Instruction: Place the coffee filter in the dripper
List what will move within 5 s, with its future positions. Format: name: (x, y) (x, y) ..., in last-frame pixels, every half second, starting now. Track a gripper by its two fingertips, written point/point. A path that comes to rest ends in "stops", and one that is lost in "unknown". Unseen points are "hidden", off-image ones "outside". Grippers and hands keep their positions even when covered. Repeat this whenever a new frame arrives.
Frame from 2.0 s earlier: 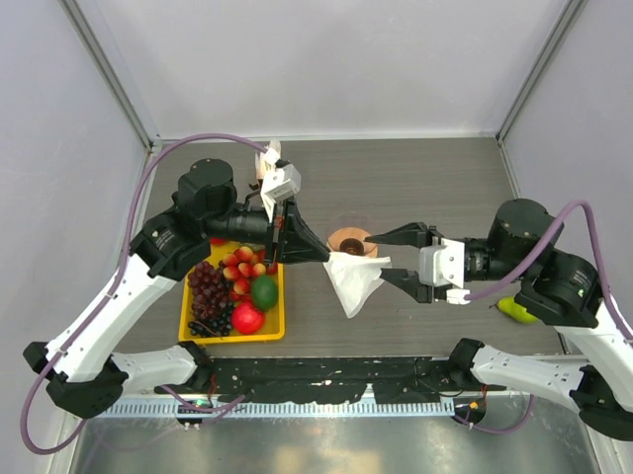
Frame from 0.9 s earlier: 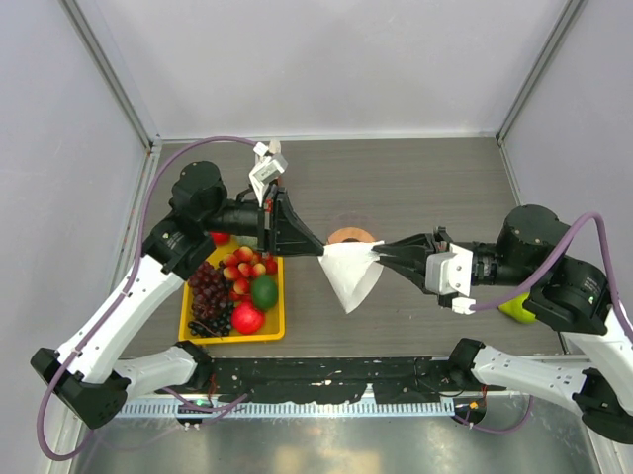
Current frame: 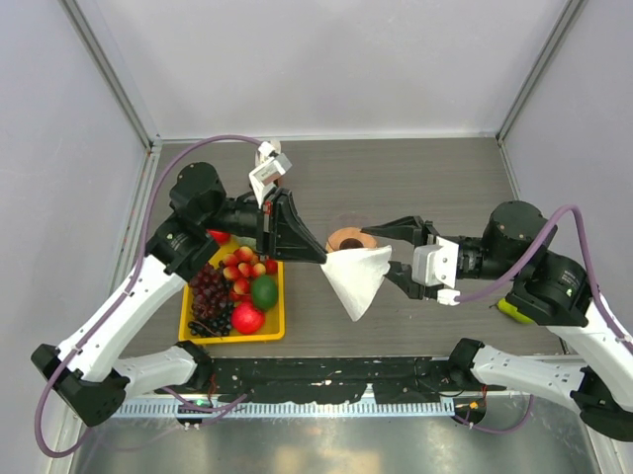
robot's left gripper: (327, 256)/(326, 256) (330, 258)/(330, 258) (330, 258)/(330, 258) (329, 251)/(326, 261) (335, 251)/(335, 255) (332, 260)/(332, 260) (338, 266)/(338, 266) (338, 268)/(338, 268) (312, 193)/(310, 222) (316, 224)/(309, 279) (332, 242)/(326, 287)
robot's right gripper: (358, 258)/(359, 230) (354, 251)/(355, 232) (356, 256)/(356, 236) (356, 249)/(356, 249) (354, 250)/(354, 250) (360, 269)/(360, 228) (360, 270)/(358, 242) (354, 264)/(353, 259) (358, 254)/(358, 253) stops

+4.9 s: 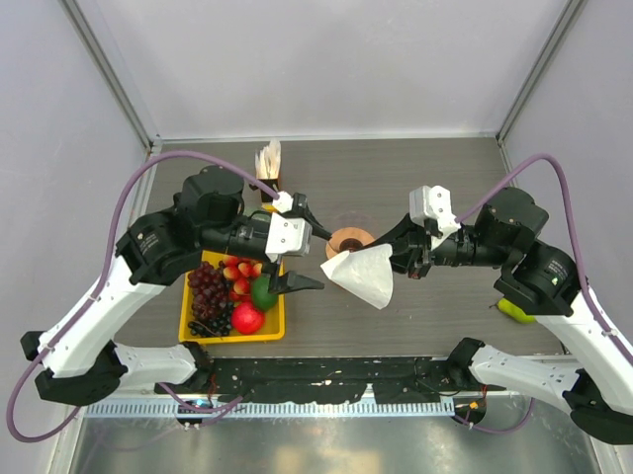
white paper coffee filter: (363, 272) (359, 268) (359, 270) (360, 262) (385, 194) (385, 188) (374, 213) (368, 229) (367, 229) (367, 230) (369, 236)
robot's left gripper: (331, 239)/(325, 286) (337, 252)/(333, 279) (335, 263)/(333, 275) (318, 247)/(316, 280) (281, 162)/(305, 187) (333, 160)/(351, 206) (341, 179)/(339, 238) (350, 194)/(347, 248) (357, 205)/(354, 245) (358, 223)/(357, 244) (358, 227)/(357, 256)
robot's right gripper: (354, 253)/(354, 253) (351, 253)/(351, 252) (351, 252)/(351, 251) (354, 249)/(354, 248) (392, 170)/(393, 170) (391, 171)/(391, 170) (368, 205)/(369, 205) (363, 213)/(363, 213) (359, 218)/(359, 218) (358, 223)/(358, 222) (359, 227)/(359, 226)

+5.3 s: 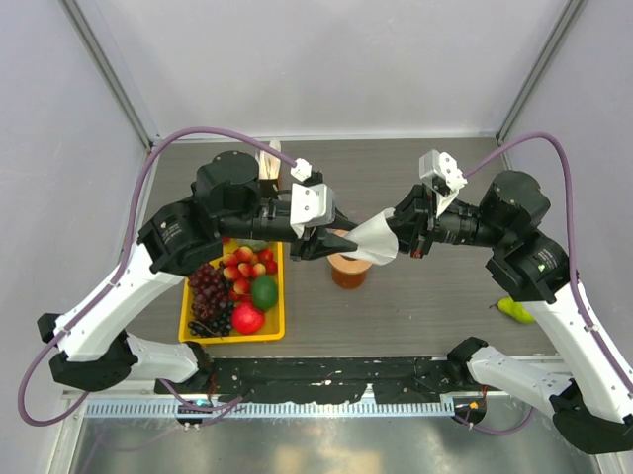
white paper coffee filter: (371, 240) (360, 247) (359, 252) (360, 256) (360, 256) (356, 228) (352, 191) (352, 178) (352, 175) (353, 169) (353, 167)
robot's left gripper: (359, 232)/(359, 248) (349, 245)/(349, 248) (346, 246)/(346, 248) (352, 249)/(352, 250) (348, 234)/(346, 262) (350, 231)/(350, 231) (337, 176)/(337, 176) (333, 175)/(333, 175) (333, 174)/(333, 174) (335, 169)/(335, 169) (334, 155)/(333, 160)
robot's right gripper: (360, 229)/(360, 229) (366, 236)/(368, 220) (380, 254)/(386, 200) (349, 234)/(350, 220) (353, 230)/(353, 229) (351, 233)/(354, 205) (372, 230)/(381, 181) (368, 222)/(378, 175) (361, 216)/(369, 167) (348, 199)/(349, 186) (354, 195)/(354, 195)

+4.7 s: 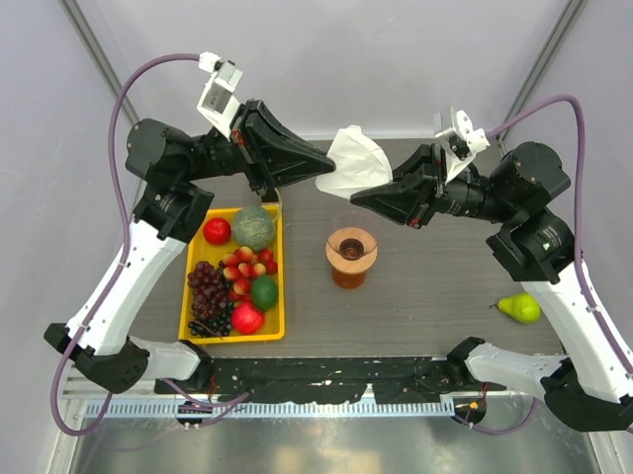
white paper coffee filter: (353, 166) (353, 169) (351, 178) (351, 203) (350, 206) stops
robot's left gripper: (334, 161)/(334, 161) (336, 146)/(332, 170) (336, 170)/(336, 170) (334, 193)/(334, 193) (334, 196)/(334, 196) (338, 201)/(338, 202) (329, 165)/(323, 205) (303, 174)/(309, 234) (326, 183)/(329, 238) (339, 188)/(342, 238) (342, 192)/(345, 232)
robot's right gripper: (352, 196)/(352, 192) (353, 198)/(353, 197) (352, 210)/(353, 199) (385, 218)/(388, 193) (370, 209)/(373, 197) (363, 213)/(365, 195) (357, 203)/(357, 203) (359, 194)/(359, 194) (357, 198)/(357, 198) (355, 200)/(355, 200) (353, 204)/(354, 200)

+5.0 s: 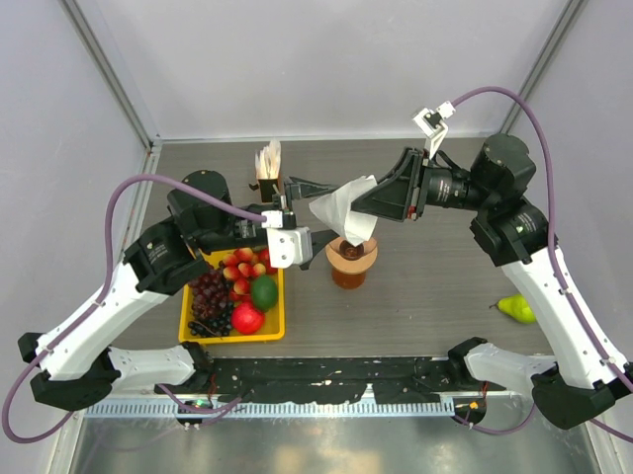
white paper coffee filter: (347, 209) (346, 212) (349, 226) (349, 226) (348, 223) (343, 223) (344, 226) (349, 212) (351, 204) (351, 207) (352, 210)
robot's left gripper: (342, 192)/(344, 232) (344, 198)/(346, 229) (340, 218)/(340, 229) (338, 222)/(338, 222) (338, 214)/(339, 221) (339, 215)/(341, 229) (335, 215)/(337, 239) (339, 203)/(339, 203) (342, 184)/(342, 184) (342, 183)/(342, 183) (342, 194)/(342, 195)
robot's right gripper: (353, 204)/(354, 199) (352, 211)/(353, 198) (371, 195)/(373, 169) (377, 219)/(379, 183) (357, 249)/(357, 209) (357, 223)/(357, 222) (356, 228)/(356, 227) (355, 247)/(359, 202) (348, 229)/(355, 193) (350, 216)/(351, 209) (354, 236)/(358, 201)

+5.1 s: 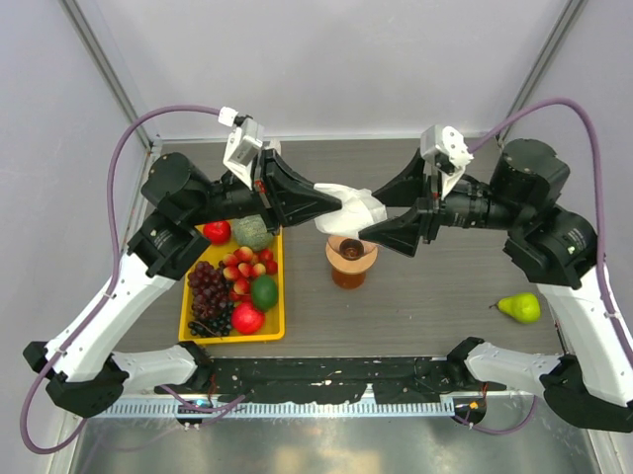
white paper coffee filter: (352, 210) (352, 230) (352, 228) (367, 191) (363, 188) (360, 192) (360, 203) (348, 226) (351, 236) stops
robot's left gripper: (341, 200)/(341, 200) (341, 216)/(341, 217) (345, 213)/(345, 217) (302, 161)/(321, 196) (347, 200)/(344, 254) (353, 211)/(348, 249) (309, 186)/(318, 238) (285, 193)/(297, 229) (273, 198)/(287, 236) (270, 191)/(286, 218) (279, 209)/(291, 226)
robot's right gripper: (360, 233)/(364, 201) (374, 220)/(376, 206) (362, 223)/(363, 213) (378, 191)/(378, 190) (380, 182)/(381, 182) (382, 182)/(383, 182) (378, 197)/(379, 197) (364, 221)/(365, 220) (357, 231)/(375, 217) (359, 229)/(362, 223) (355, 244)/(358, 239)

